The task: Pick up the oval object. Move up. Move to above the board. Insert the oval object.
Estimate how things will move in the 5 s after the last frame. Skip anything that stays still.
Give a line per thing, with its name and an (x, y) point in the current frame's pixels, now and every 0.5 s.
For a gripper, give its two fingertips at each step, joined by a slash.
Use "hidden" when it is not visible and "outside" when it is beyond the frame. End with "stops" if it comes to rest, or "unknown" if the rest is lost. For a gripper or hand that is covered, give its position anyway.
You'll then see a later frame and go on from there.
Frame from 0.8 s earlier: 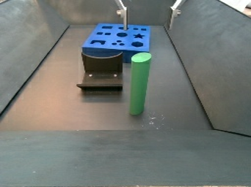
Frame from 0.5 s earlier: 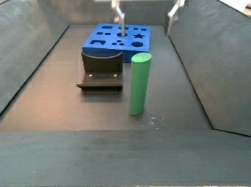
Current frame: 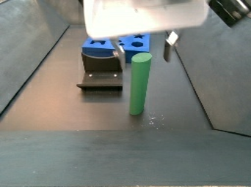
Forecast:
green oval peg: (139, 83) (139, 83) (140, 83) (142, 82) (144, 82) (144, 82) (144, 70) (144, 48) (144, 27) (143, 17) (142, 10)
gripper: (126, 66)/(163, 60) (134, 85)/(166, 73) (134, 86)/(163, 71) (137, 78)/(150, 71) (138, 79)/(152, 73) (140, 80)/(154, 74) (141, 63)/(155, 57) (140, 32)/(157, 28) outside outside outside

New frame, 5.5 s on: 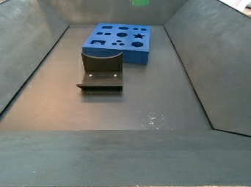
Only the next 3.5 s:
green oval peg: (140, 2) hidden hidden hidden (124, 9) (124, 12) (125, 14) (126, 16)
gripper: outside outside outside outside outside outside (119, 0)/(129, 1) (122, 12)/(131, 13)

